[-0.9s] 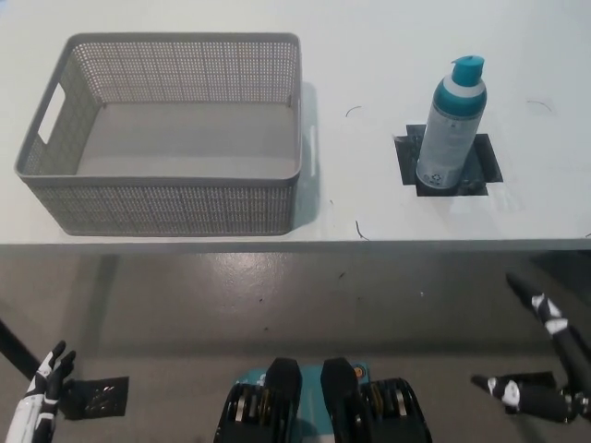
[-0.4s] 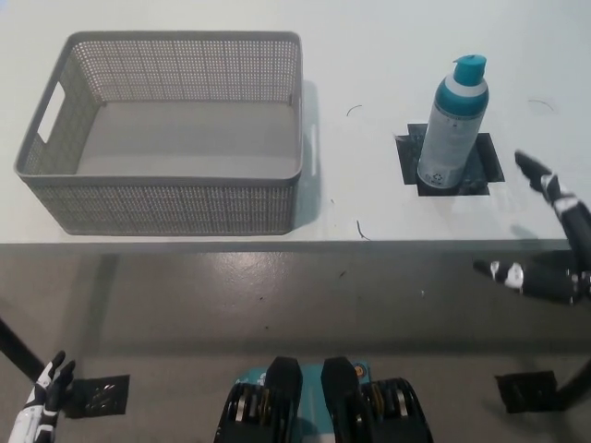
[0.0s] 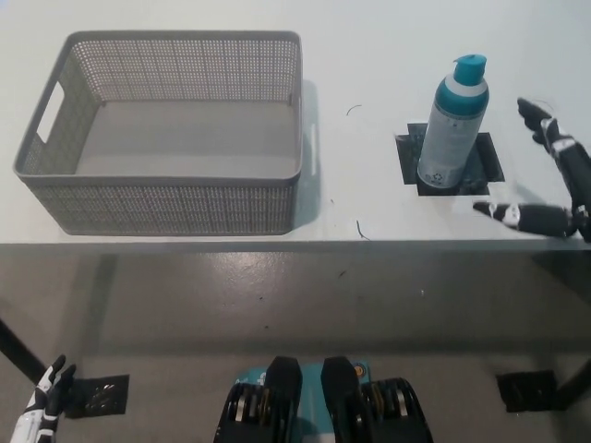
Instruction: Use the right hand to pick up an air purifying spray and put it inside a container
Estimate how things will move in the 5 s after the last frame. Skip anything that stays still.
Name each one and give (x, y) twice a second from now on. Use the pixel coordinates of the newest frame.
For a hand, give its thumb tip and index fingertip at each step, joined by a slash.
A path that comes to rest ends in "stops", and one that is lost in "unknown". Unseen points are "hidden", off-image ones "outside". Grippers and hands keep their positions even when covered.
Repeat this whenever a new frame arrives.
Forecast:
teal and white spray can: (453, 126) (453, 126) (453, 126) (449, 124) (431, 123) (422, 119) (430, 60) (332, 5) (261, 34) (265, 73) (247, 98)
left robot hand: (72, 379)/(64, 356) (73, 381)/(66, 358) (74, 377)/(66, 354) (74, 377)/(66, 354) (77, 377)/(68, 353) (83, 377)/(77, 353) (87, 377)/(81, 353) (94, 377)/(87, 351) (95, 375)/(93, 339) stops
right robot hand: (474, 206)/(519, 100) (464, 152)/(513, 56) (452, 168)/(501, 93) (425, 173)/(482, 106) (397, 162)/(453, 104) (398, 124)/(444, 100) (406, 61)/(455, 48) (314, 6)/(366, 0) (235, 37)/(288, 9) (241, 84)/(291, 52) (250, 114)/(289, 62)

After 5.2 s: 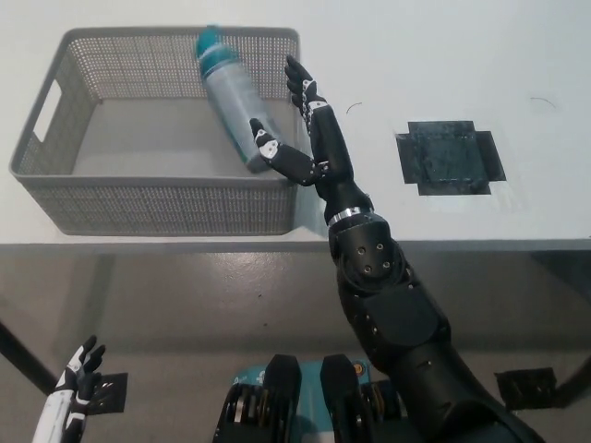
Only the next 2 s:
teal and white spray can: (235, 103) (213, 137) (211, 149) (210, 159) (207, 162)
right robot hand: (254, 121)/(288, 57) (282, 95)/(312, 28) (419, 6)/(478, 2) (481, 313)/(543, 215) (483, 419)/(526, 327)

